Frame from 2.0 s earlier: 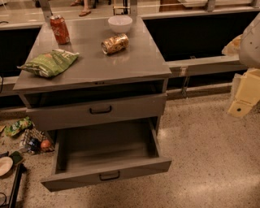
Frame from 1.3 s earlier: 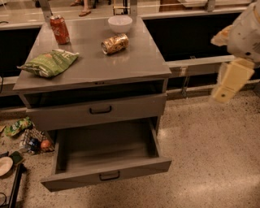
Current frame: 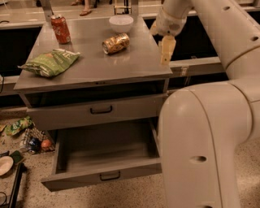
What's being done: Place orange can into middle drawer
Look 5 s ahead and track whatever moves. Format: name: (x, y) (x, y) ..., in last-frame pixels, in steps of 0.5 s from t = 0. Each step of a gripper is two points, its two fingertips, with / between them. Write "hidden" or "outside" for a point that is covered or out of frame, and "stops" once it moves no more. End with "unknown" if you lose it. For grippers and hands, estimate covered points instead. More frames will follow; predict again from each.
robot gripper: (165, 66)/(162, 59) (161, 58)/(159, 52) (146, 56)/(145, 49) (130, 54)/(129, 47) (122, 52)/(121, 44) (115, 51)/(114, 43) (110, 50)/(110, 42) (108, 54)/(108, 45) (109, 54)/(109, 45) (109, 54)/(109, 45) (106, 54)/(106, 45)

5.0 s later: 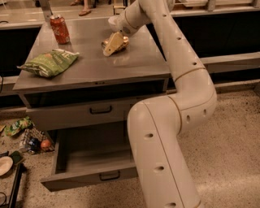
orange can: (115, 44) (115, 44) (114, 43) (110, 45) (103, 48) (97, 42) (91, 37) (89, 35) (86, 33) (84, 35) (83, 44)
robot gripper: (106, 54)/(106, 45) (105, 56)/(106, 46) (108, 57)/(107, 46) (107, 58)/(106, 48) (107, 58)/(106, 50) (103, 53)/(102, 45) (99, 48)/(98, 40) (96, 46)/(96, 38) (94, 44)/(93, 37) (91, 47)/(91, 39) (90, 56)/(90, 48)

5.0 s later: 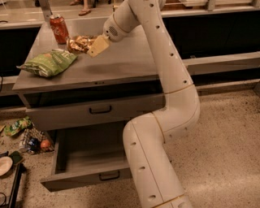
orange can: (83, 44) (78, 34) (79, 19) (80, 7) (78, 0) hidden hidden hidden hidden hidden hidden
robot gripper: (90, 56)/(90, 48) (86, 48)/(86, 39) (87, 34)/(87, 26) (88, 21)/(87, 14) (85, 9)/(85, 2) outside outside outside outside outside outside

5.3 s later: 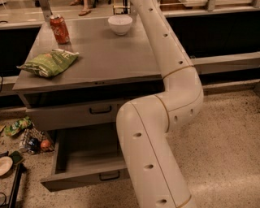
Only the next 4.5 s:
orange can: hidden hidden (97, 2) (99, 16) (102, 23) (110, 34) (123, 45) (130, 42) (135, 39) (136, 37)
robot gripper: outside (102, 8)/(100, 1) (104, 17)/(102, 9) (106, 29)/(104, 22) (108, 36)/(107, 28) (110, 41)/(108, 32) (108, 43)/(108, 35) (107, 41)/(107, 33) (113, 26)/(113, 18) (120, 12)/(119, 4)

